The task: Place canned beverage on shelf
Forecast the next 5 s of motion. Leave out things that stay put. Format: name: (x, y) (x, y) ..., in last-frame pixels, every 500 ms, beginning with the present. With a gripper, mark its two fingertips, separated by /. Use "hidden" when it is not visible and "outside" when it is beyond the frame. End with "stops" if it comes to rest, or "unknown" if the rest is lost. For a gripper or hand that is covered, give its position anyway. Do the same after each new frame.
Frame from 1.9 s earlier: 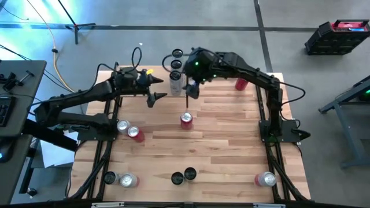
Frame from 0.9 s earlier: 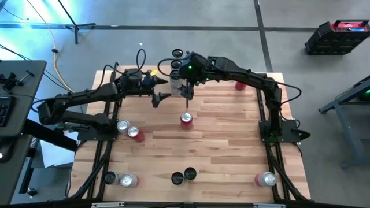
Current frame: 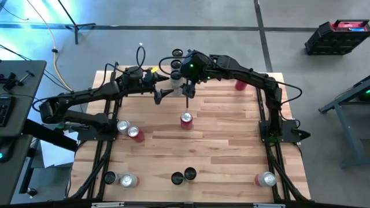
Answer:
robot's left gripper: (169, 78)/(174, 90) (170, 77)/(174, 88) (168, 80)/(172, 91) (168, 88)/(171, 99) (161, 107)/(161, 121) (158, 132)/(156, 146) (158, 153)/(156, 169) (168, 170)/(166, 187) (176, 167)/(176, 184) (179, 169)/(179, 187) (176, 169)/(176, 187)
robot's right gripper: (181, 87)/(185, 75) (178, 88)/(182, 77) (183, 84)/(187, 73) (192, 100)/(198, 88) (190, 125)/(196, 112) (195, 170)/(199, 154) (181, 186)/(182, 168) (186, 182)/(187, 164) (190, 186)/(193, 168) stops

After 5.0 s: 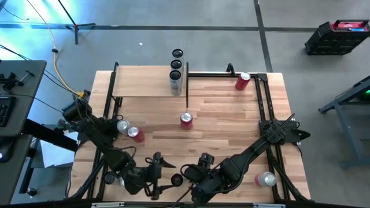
silver can with black lid: (178, 179) (178, 179) (177, 180) (177, 177) (172, 170) (157, 138) (149, 91) (153, 73) (157, 58) (160, 60) (162, 62)
robot's left gripper: (176, 169)/(176, 187) (176, 170)/(176, 187) (178, 172)/(179, 189) (180, 169)/(182, 185) (177, 170)/(178, 181) (159, 130)/(159, 142) (149, 82)/(152, 93) (154, 65)/(154, 74) (159, 49)/(158, 57) (163, 52)/(162, 59) (166, 55)/(164, 62)
robot's right gripper: (190, 186)/(194, 169) (189, 186)/(194, 169) (189, 186)/(195, 169) (187, 184)/(194, 168) (186, 182)/(193, 166) (183, 161)/(190, 143) (179, 138)/(186, 121) (179, 104)/(190, 90) (178, 96)/(189, 83) (179, 86)/(190, 73) (180, 80)/(189, 67)

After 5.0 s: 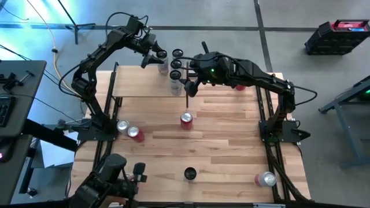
robot's left gripper: (166, 55)/(164, 62) (166, 55)/(164, 63) (167, 55)/(165, 63) (166, 54)/(165, 62) (166, 52)/(164, 62) (163, 49)/(161, 60) (161, 49)/(159, 60) (161, 49)/(159, 60) (163, 51)/(161, 61) (160, 49)/(159, 60) (159, 49)/(159, 60)
robot's right gripper: (180, 80)/(189, 67) (180, 80)/(190, 68) (180, 83)/(189, 70) (180, 83)/(189, 71) (175, 87)/(181, 73) (170, 87)/(175, 73) (169, 90)/(173, 76) (167, 86)/(172, 72) (170, 76)/(174, 63) (170, 78)/(174, 66) (167, 72)/(173, 61)

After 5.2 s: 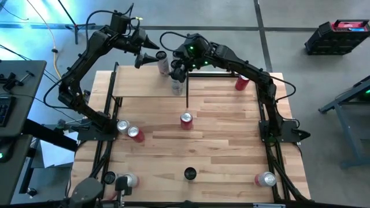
robot's left gripper: (159, 49)/(159, 60) (158, 49)/(157, 60) (157, 49)/(157, 61) (153, 53)/(155, 63) (159, 57)/(162, 67) (164, 56)/(168, 65) (163, 54)/(167, 61) (163, 52)/(165, 60) (164, 53)/(164, 61) (166, 55)/(165, 63) (167, 55)/(165, 64)
robot's right gripper: (169, 74)/(176, 64) (170, 73)/(176, 64) (169, 69)/(175, 59) (175, 65)/(181, 53) (179, 64)/(185, 49) (180, 65)/(186, 51) (181, 66)/(187, 52) (181, 69)/(187, 55) (179, 74)/(185, 60) (179, 75)/(184, 62) (179, 71)/(184, 58)

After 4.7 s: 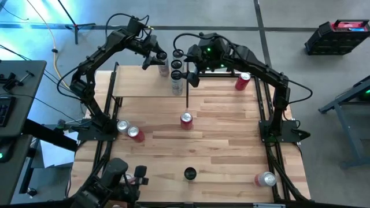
robot's left gripper: (167, 56)/(165, 63) (168, 54)/(165, 64) (168, 52)/(167, 61) (168, 51)/(167, 62) (167, 51)/(167, 62) (167, 51)/(166, 61) (167, 49)/(166, 60) (162, 47)/(162, 58) (154, 58)/(157, 67) (158, 62)/(163, 70) (159, 61)/(165, 69)
robot's right gripper: (179, 75)/(184, 62) (178, 71)/(183, 59) (177, 72)/(182, 60) (178, 71)/(184, 59) (179, 71)/(184, 59) (179, 68)/(185, 57) (180, 68)/(185, 56) (174, 65)/(178, 52) (174, 60)/(179, 47) (175, 50)/(182, 36) (175, 50)/(182, 36)

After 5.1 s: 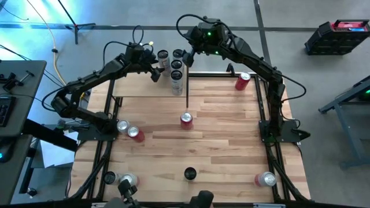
robot's left gripper: (159, 61)/(165, 69) (158, 61)/(164, 68) (152, 60)/(158, 68) (149, 64)/(155, 72) (149, 65)/(155, 72) (149, 65)/(155, 72) (148, 63)/(154, 71) (143, 57)/(150, 66) (151, 68)/(154, 78) (157, 80)/(157, 91) (156, 86)/(158, 95)
robot's right gripper: (175, 50)/(182, 36) (176, 54)/(182, 40) (174, 62)/(178, 50) (185, 61)/(189, 49) (186, 55)/(192, 44) (184, 57)/(190, 46) (185, 55)/(191, 44) (191, 53)/(198, 42) (193, 80)/(200, 68) (195, 91)/(202, 78) (189, 79)/(194, 66)

